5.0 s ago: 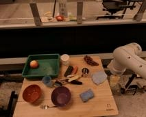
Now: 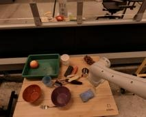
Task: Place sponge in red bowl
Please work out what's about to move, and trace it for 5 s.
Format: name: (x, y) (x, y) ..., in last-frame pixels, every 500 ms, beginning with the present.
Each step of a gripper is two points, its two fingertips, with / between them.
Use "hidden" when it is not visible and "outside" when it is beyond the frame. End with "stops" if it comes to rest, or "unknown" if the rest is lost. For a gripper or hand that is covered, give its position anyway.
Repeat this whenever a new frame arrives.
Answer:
robot's right gripper: (96, 91)/(85, 79) (96, 92)/(84, 80) (95, 92)/(84, 81) (95, 92)/(83, 82) (95, 93)/(83, 83) (95, 94)/(84, 83) (94, 96)/(83, 84) (93, 98)/(83, 85) (93, 99)/(84, 86) (89, 97)/(84, 89) (86, 93)/(86, 92)

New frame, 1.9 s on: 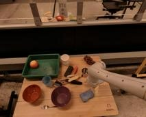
blue sponge: (87, 96) (87, 96) (87, 96) (87, 96) (87, 96) (86, 96) (85, 96) (83, 93) (81, 90) (79, 87) (77, 85)
robot's right gripper: (95, 93)/(83, 82) (95, 94)/(84, 83) (94, 96)/(84, 84) (93, 98)/(83, 85) (93, 99)/(84, 86) (90, 97)/(83, 88) (86, 93)/(85, 92) (86, 90)/(86, 89) (87, 84)/(86, 83) (83, 81)/(82, 81) (78, 82)/(77, 82)

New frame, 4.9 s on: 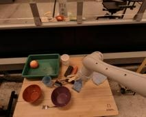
blue sponge: (78, 85) (75, 85) (73, 86) (70, 86) (67, 86) (64, 87) (62, 87) (60, 88) (59, 88) (59, 89) (58, 89)
robot's right gripper: (79, 82)/(79, 82) (77, 83)/(76, 82) (73, 83)/(72, 83) (69, 84)/(68, 83) (66, 84)/(65, 84) (64, 85)/(64, 84) (64, 84)/(63, 83) (61, 84)/(60, 83) (60, 84)/(59, 84) (60, 85)/(59, 84) (59, 85)/(58, 85)

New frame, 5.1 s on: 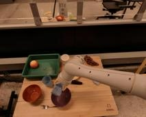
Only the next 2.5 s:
blue sponge: (57, 89) (54, 89) (49, 87) (45, 86) (40, 86) (37, 86)
robot's right gripper: (59, 86)/(58, 85) (56, 85)/(55, 84) (51, 83)/(50, 83) (46, 82)/(45, 82) (41, 82)/(40, 82) (38, 83)/(37, 83)

